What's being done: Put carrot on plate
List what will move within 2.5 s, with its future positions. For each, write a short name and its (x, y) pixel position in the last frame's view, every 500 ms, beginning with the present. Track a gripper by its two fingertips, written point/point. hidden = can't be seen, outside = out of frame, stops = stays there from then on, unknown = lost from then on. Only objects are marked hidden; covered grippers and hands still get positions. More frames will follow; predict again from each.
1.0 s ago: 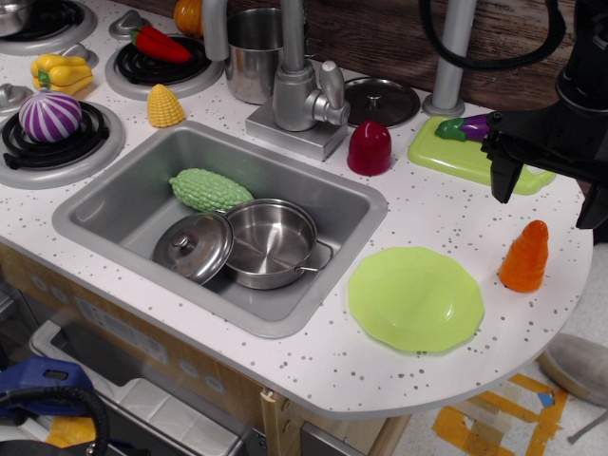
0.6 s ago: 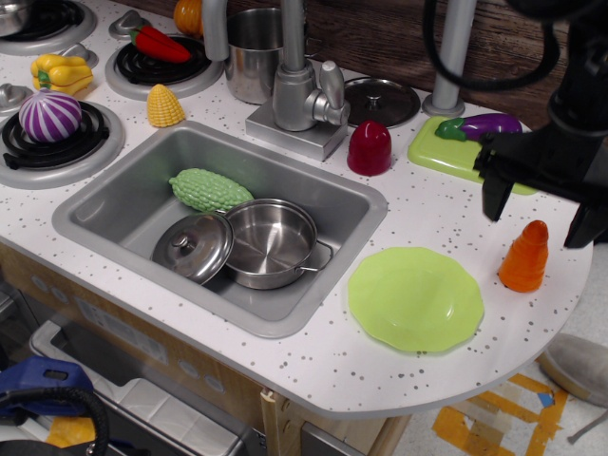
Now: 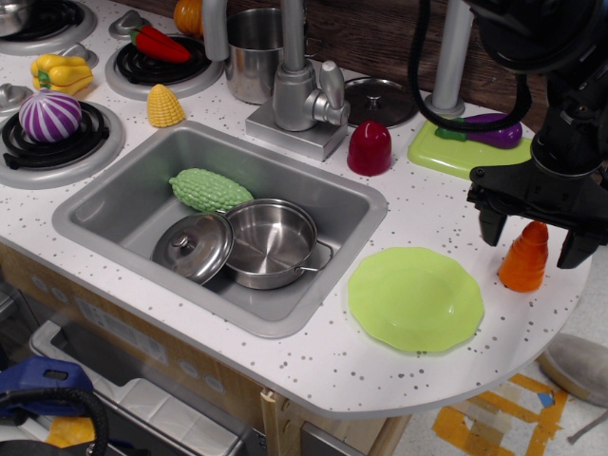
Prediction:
orange toy carrot: (524, 258) (516, 250) (493, 215) (432, 255) (415, 278) (421, 281)
black gripper: (490, 245)/(566, 268) (497, 244)/(543, 257) (475, 206)/(521, 224) (413, 247)/(459, 265) (394, 273)/(440, 288) (387, 271)/(456, 292)

